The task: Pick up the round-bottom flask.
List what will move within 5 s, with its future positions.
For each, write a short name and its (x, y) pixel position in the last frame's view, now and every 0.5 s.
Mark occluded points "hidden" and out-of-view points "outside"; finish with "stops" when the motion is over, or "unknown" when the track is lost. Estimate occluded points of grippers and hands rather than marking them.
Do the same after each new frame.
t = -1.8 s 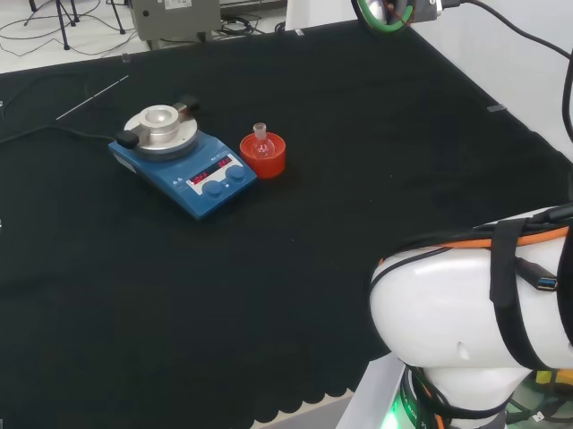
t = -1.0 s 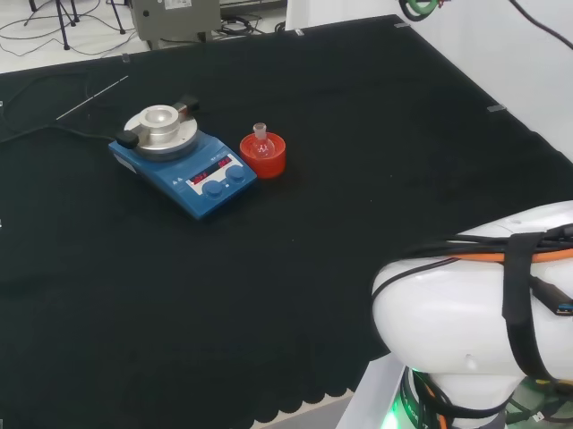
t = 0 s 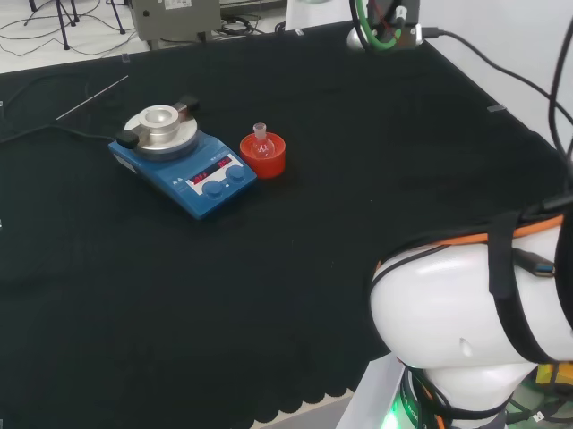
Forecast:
robot's hand: outside (295, 3) (296, 42) (319, 55) (303, 80) (295, 85) (281, 100) (275, 111) (269, 119) (268, 122) (266, 126)

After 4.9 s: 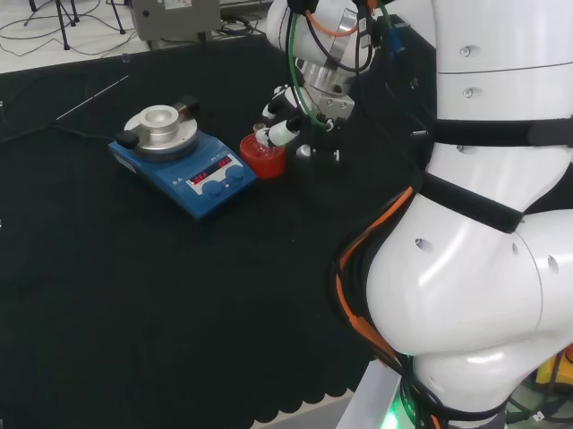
robot's hand: (265, 125) (262, 129) (262, 129) (260, 132) (258, 134) (258, 137) (259, 135) (259, 131) (259, 111) (260, 111) (263, 120)

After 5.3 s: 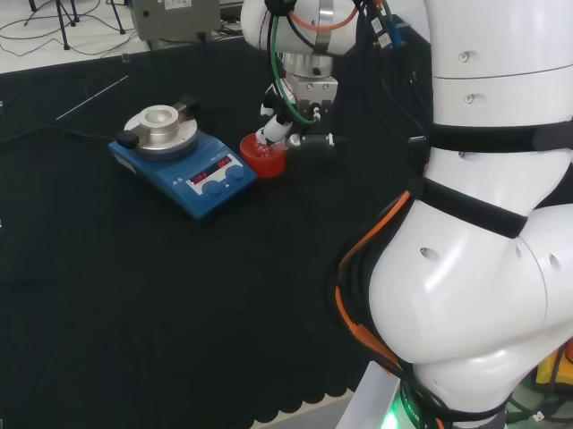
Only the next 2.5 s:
robot's hand: (267, 127) (277, 141) (281, 147) (282, 148) (282, 149) (281, 138)

